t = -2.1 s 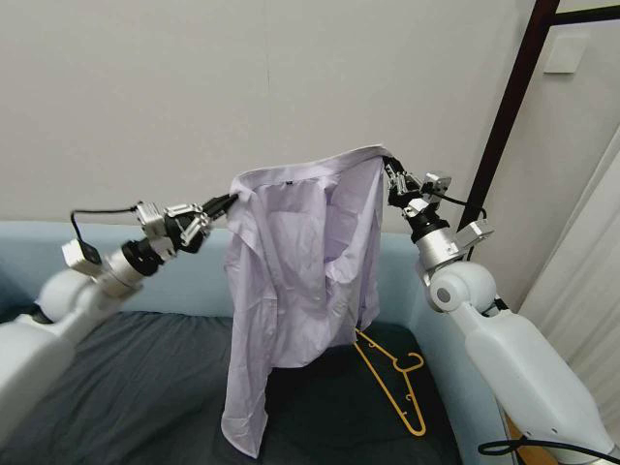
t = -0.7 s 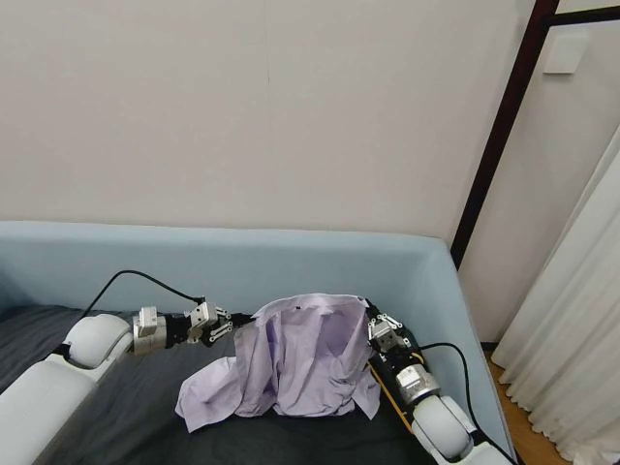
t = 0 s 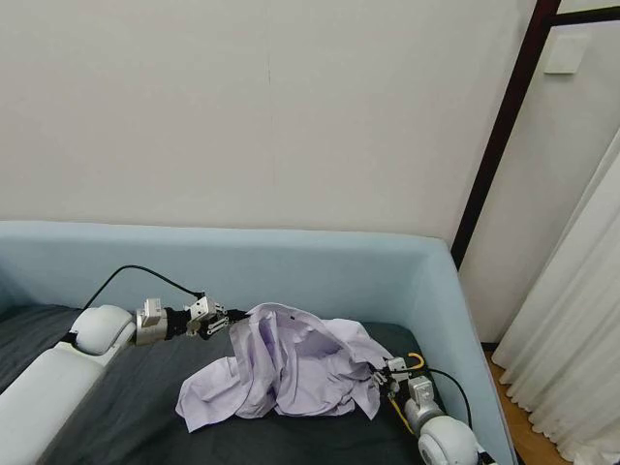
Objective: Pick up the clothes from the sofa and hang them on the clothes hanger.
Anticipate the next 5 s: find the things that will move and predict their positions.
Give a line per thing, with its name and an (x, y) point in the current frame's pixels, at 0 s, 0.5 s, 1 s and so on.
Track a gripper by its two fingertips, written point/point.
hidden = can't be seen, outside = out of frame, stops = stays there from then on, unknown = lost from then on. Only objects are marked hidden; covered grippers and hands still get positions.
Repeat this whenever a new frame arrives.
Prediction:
orange clothes hanger: (387, 376) (387, 376) (388, 376) (390, 376) (400, 346) (404, 297) (364, 333) (347, 348) (327, 346) (312, 343) (311, 333)
robot's left gripper: (247, 314)/(247, 314) (247, 312)/(247, 312) (244, 312)/(244, 312) (245, 310)/(245, 310) (246, 311)/(246, 312) (248, 311)/(248, 311) (248, 310)/(248, 310) (247, 309)/(247, 309) (250, 312)/(250, 312) (275, 325)/(275, 326) (287, 342)/(287, 342)
robot's right gripper: (389, 364)/(374, 368) (416, 379)/(387, 385) (419, 375)/(399, 379) (416, 385)/(410, 386) (417, 359)/(416, 359) (431, 300)/(429, 300) (394, 337)/(393, 338) (380, 353)/(379, 354) (363, 345)/(362, 346) (329, 334)/(328, 335) (321, 316)/(319, 317)

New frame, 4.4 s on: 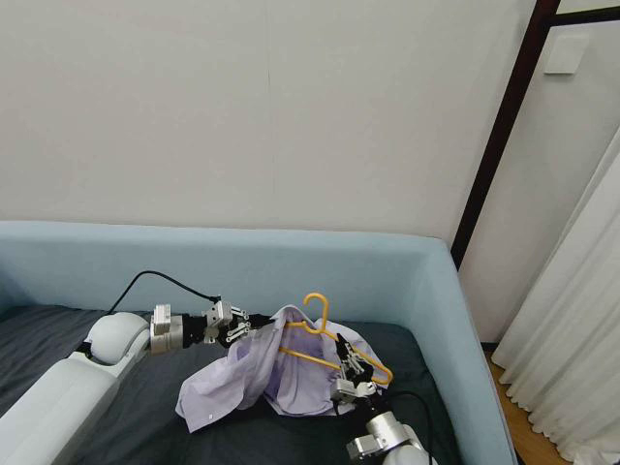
lavender shirt: (282, 371) (279, 367) (276, 363) (275, 364) (275, 367) (273, 363) (271, 359) (271, 355) stops
orange clothes hanger: (312, 345) (312, 335) (311, 326) (319, 327) (326, 334) (314, 326) (310, 317) (313, 310) (306, 306) stops
robot's left gripper: (272, 322)/(272, 322) (288, 342)/(288, 342) (280, 336)/(280, 336) (280, 333)/(280, 333) (283, 338)/(283, 338) (290, 352)/(290, 352) (293, 344)/(293, 344) (273, 339)/(277, 351) (219, 305)/(228, 340) (241, 275)/(242, 310) (255, 285)/(250, 317)
robot's right gripper: (335, 336)/(334, 337) (319, 319)/(318, 320) (331, 312)/(330, 313) (350, 323)/(349, 324) (364, 333)/(363, 334) (341, 323)/(340, 324) (339, 316)/(338, 317) (343, 304)/(342, 305) (337, 301)/(336, 302) stops

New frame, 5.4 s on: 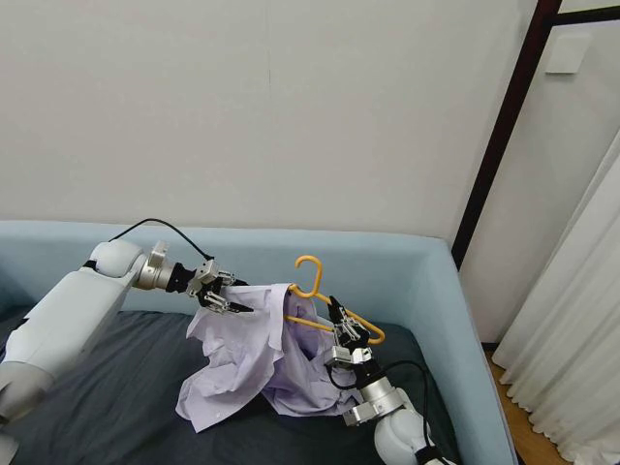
lavender shirt: (265, 355) (263, 356) (263, 355) (264, 352) (265, 351) (266, 351) (266, 351) (269, 347) (273, 340) (275, 333) (277, 328)
orange clothes hanger: (300, 306) (298, 307) (296, 303) (293, 289) (293, 287) (293, 285) (291, 284) (288, 279) (284, 272) (282, 265) (283, 264)
robot's left gripper: (253, 291)/(250, 308) (247, 301)/(246, 303) (245, 305)/(245, 306) (244, 291)/(244, 293) (241, 288)/(241, 290) (242, 290)/(242, 292) (241, 292)/(241, 293) (240, 293)/(240, 294) (232, 289)/(232, 291) (232, 279)/(232, 281) (232, 280)/(232, 281)
robot's right gripper: (333, 301)/(331, 302) (332, 299)/(331, 300) (339, 296)/(328, 305) (349, 326)/(320, 346) (332, 338)/(312, 359) (324, 328)/(314, 339) (330, 330)/(330, 330) (351, 294)/(351, 294) (364, 264)/(364, 264) (378, 258)/(378, 258) (378, 237)/(378, 237)

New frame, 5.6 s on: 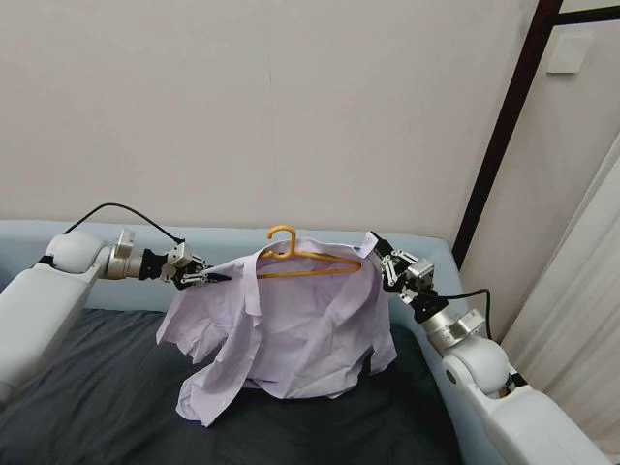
lavender shirt: (279, 322) (295, 337) (306, 343) (305, 339) (306, 337) (307, 336) (305, 330) (307, 328) (317, 353) (323, 358) (323, 360)
orange clothes hanger: (285, 263) (299, 267) (306, 277) (299, 271) (300, 268) (301, 265) (299, 254) (298, 248) (311, 286) (325, 294) (331, 297)
robot's left gripper: (228, 275)/(228, 276) (248, 285)/(248, 286) (251, 288)/(251, 289) (244, 280)/(244, 282) (246, 276)/(245, 277) (246, 274)/(246, 275) (246, 260)/(246, 262) (243, 252)/(243, 253) (258, 282)/(258, 283) (273, 286)/(273, 287) (279, 288)/(278, 289)
robot's right gripper: (373, 235)/(373, 235) (346, 274)/(346, 274) (328, 332)/(328, 332) (325, 348)/(325, 348) (322, 361)/(322, 361) (326, 357)/(324, 361) (345, 353)/(331, 387) (410, 229)/(382, 263) (405, 274)/(396, 313) (408, 303)/(405, 336) (404, 317)/(403, 330)

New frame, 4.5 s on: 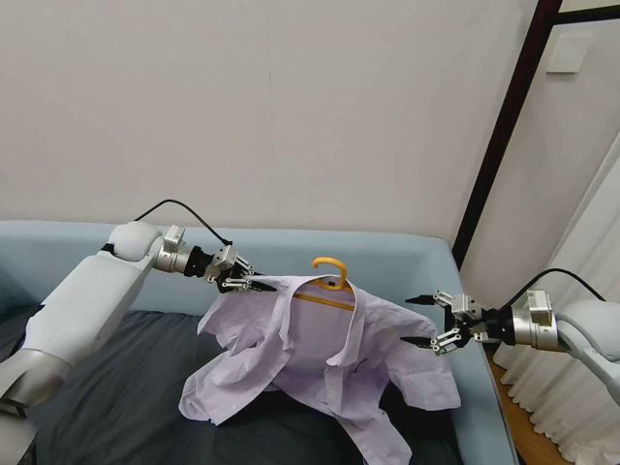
lavender shirt: (323, 358) (323, 360) (323, 360) (329, 360) (339, 336) (352, 297) (365, 252) (372, 266) (360, 271) (358, 272) (355, 268)
orange clothes hanger: (325, 294) (331, 297) (334, 298) (334, 296) (341, 261) (354, 204) (360, 163) (363, 178) (356, 184) (356, 185) (355, 180)
robot's left gripper: (273, 286)/(273, 287) (279, 288)/(278, 289) (282, 290)/(281, 292) (281, 275)/(278, 289) (257, 225)/(259, 258) (247, 246)/(265, 275) (301, 261)/(321, 287) (344, 251)/(362, 273) (360, 255)/(367, 269) (355, 260)/(356, 262) (352, 232)/(352, 232)
robot's right gripper: (408, 303)/(405, 336) (404, 317)/(403, 330) (402, 325)/(402, 327) (408, 314)/(408, 314) (412, 291)/(412, 292) (426, 236)/(426, 236) (435, 196)/(434, 196) (434, 208)/(434, 208) (426, 220)/(426, 220) stops

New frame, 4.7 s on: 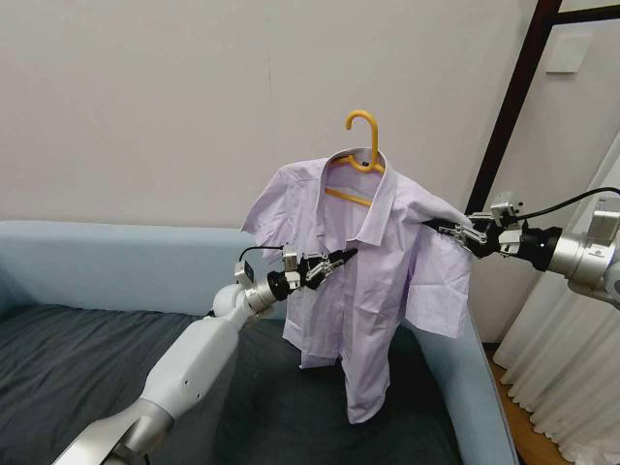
lavender shirt: (359, 271) (352, 266) (345, 262) (352, 237) (369, 199) (386, 161) (435, 147) (505, 149) (546, 154) (545, 162) (545, 171)
orange clothes hanger: (358, 185) (353, 177) (347, 169) (356, 138) (375, 92) (394, 46) (449, 25) (529, 21) (577, 27) (577, 44) (576, 62)
robot's left gripper: (353, 250)/(353, 250) (350, 246)/(350, 246) (317, 255)/(326, 264) (261, 283)/(284, 296) (237, 277)/(265, 285) (241, 282)/(270, 289) (244, 283)/(273, 291) (256, 281)/(285, 289) (252, 288)/(281, 296) (251, 293)/(281, 302) (245, 302)/(275, 311)
robot's right gripper: (428, 220)/(428, 220) (418, 219)/(417, 220) (414, 209)/(414, 209) (386, 173)/(385, 174) (388, 137)/(387, 137) (423, 71)/(423, 71) (516, 53)/(516, 53) outside/(618, 70) (606, 114)/(606, 114) (604, 132)/(603, 133) (600, 122)/(599, 122)

